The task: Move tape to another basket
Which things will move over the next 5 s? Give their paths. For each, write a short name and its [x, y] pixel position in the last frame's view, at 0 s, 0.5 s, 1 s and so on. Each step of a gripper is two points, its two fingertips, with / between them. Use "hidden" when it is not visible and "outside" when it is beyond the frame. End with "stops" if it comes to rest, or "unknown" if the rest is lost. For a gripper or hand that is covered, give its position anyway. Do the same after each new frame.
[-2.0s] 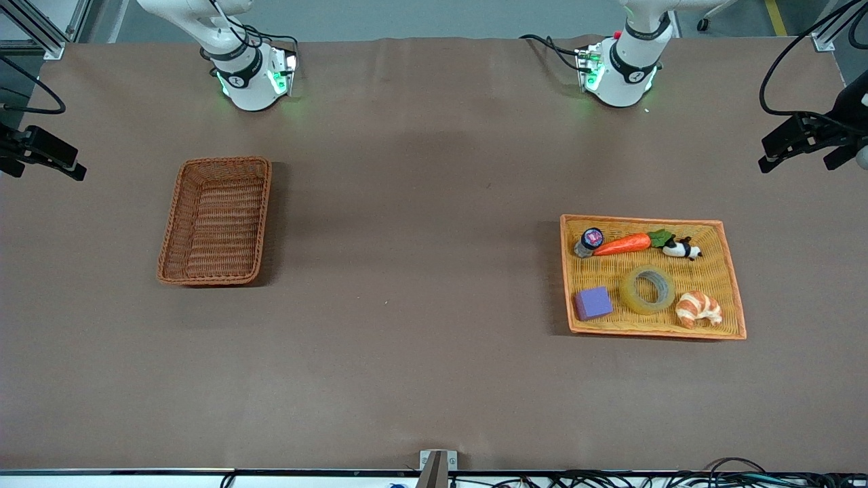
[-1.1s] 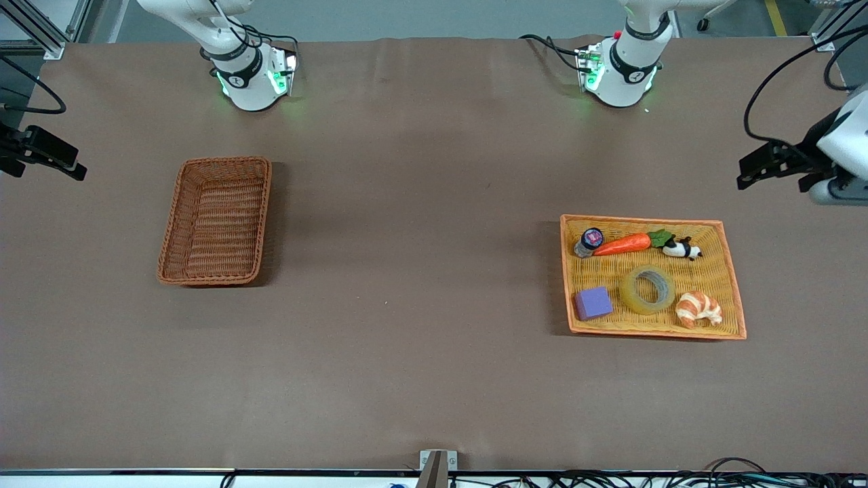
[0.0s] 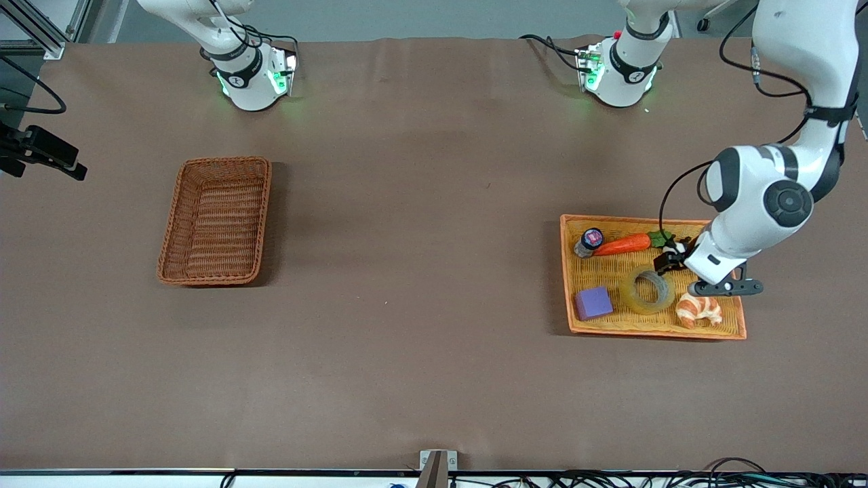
yellowish tape roll: [648, 290] [648, 290] [648, 290] [629, 283] [564, 264] [484, 258] [412, 253] stops
robot's left gripper: [658, 273]/[696, 272] [659, 285]/[680, 283] [661, 288]/[669, 287] [659, 282]/[668, 281] [567, 260]/[576, 259] [454, 243]/[462, 241] [422, 248]/[431, 246] [456, 276]/[491, 264] [637, 259]/[685, 239] [735, 190]/[796, 175] [770, 166]/[834, 161]
robot's right gripper: [25, 172]/[82, 175] [25, 172]/[82, 175] [25, 172]/[82, 175] [25, 172]/[82, 175] [25, 172]/[81, 175] [25, 172]/[81, 175] [25, 172]/[81, 175] [51, 178]/[106, 177] [226, 233]/[273, 222] [351, 260]/[390, 253] [378, 259]/[414, 252]

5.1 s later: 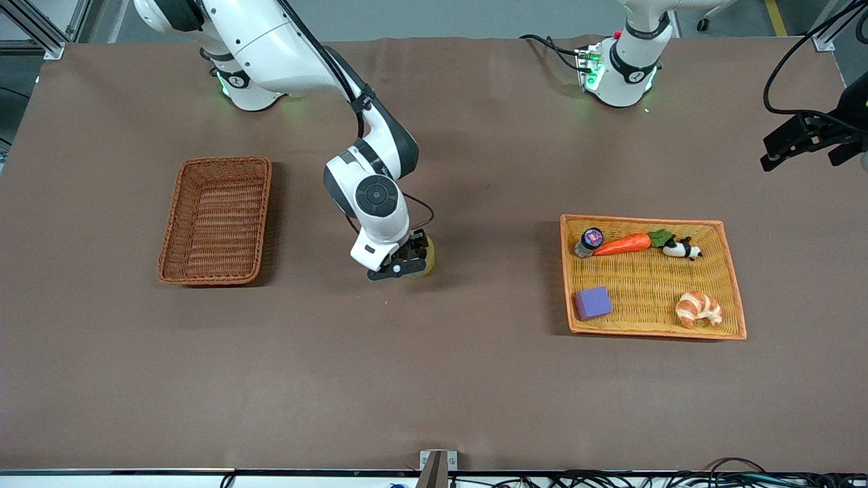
yellowish tape roll: [412, 253] [412, 253] [413, 252] [382, 249] [293, 240] [206, 225] [201, 218] [210, 216] [218, 217] stops
robot's left gripper: [766, 166]/[826, 162] [739, 173]/[797, 172] [734, 175]/[792, 174] [730, 185]/[787, 184] [733, 186]/[790, 185] [732, 187]/[789, 186] [732, 187]/[789, 186] [732, 187]/[788, 185] [734, 187]/[791, 185] [736, 187]/[792, 185] [744, 188]/[800, 185]
robot's right gripper: [379, 257]/[414, 250] [380, 255]/[413, 248] [390, 257]/[405, 254] [383, 256]/[391, 255] [250, 243]/[260, 243] [177, 233]/[186, 231] [179, 225]/[187, 222] [190, 224]/[198, 222] [196, 225]/[204, 222] [200, 226]/[211, 223] [165, 236]/[200, 227]

